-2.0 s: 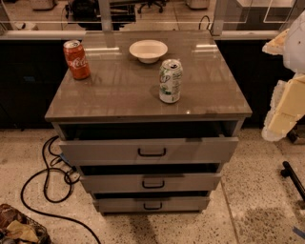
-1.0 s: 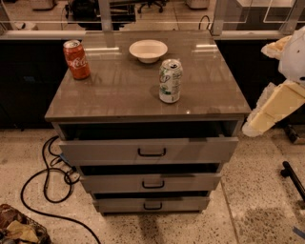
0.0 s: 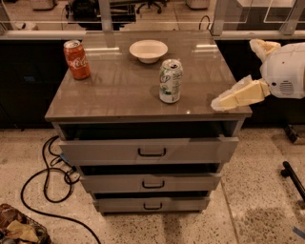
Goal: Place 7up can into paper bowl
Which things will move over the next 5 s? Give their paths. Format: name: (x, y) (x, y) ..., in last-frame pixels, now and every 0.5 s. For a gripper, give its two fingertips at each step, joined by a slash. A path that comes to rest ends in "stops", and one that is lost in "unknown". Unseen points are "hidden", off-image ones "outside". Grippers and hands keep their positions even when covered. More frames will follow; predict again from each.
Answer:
white and green 7up can: (171, 81) (171, 81) (171, 81) (171, 81) (171, 81) (171, 79) (171, 77) (170, 76) (169, 74) (174, 56) (174, 39)
robot gripper: (213, 105)/(251, 42) (208, 104)/(246, 44) (193, 99)/(231, 49) (179, 97)/(213, 55) (167, 97)/(198, 61) (163, 87)/(181, 66) (162, 82)/(174, 68) (161, 82)/(173, 67) (161, 79)/(172, 65) (166, 61)/(176, 47) (165, 43)/(176, 30)

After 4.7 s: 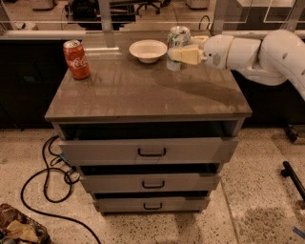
white and green 7up can: (178, 49) (172, 34) (158, 21) (142, 14) (136, 21) (136, 28) (138, 30) (147, 31) (147, 32) (144, 35) (146, 36)
robot gripper: (169, 53)/(180, 40) (163, 37)/(174, 25) (150, 24)/(161, 13) (133, 15)/(144, 6) (127, 23)/(138, 13) (127, 30)/(137, 21) (129, 32)/(138, 22) (138, 33)/(148, 24) (138, 34)/(148, 26) (136, 36)/(146, 28) (137, 38)/(147, 29)

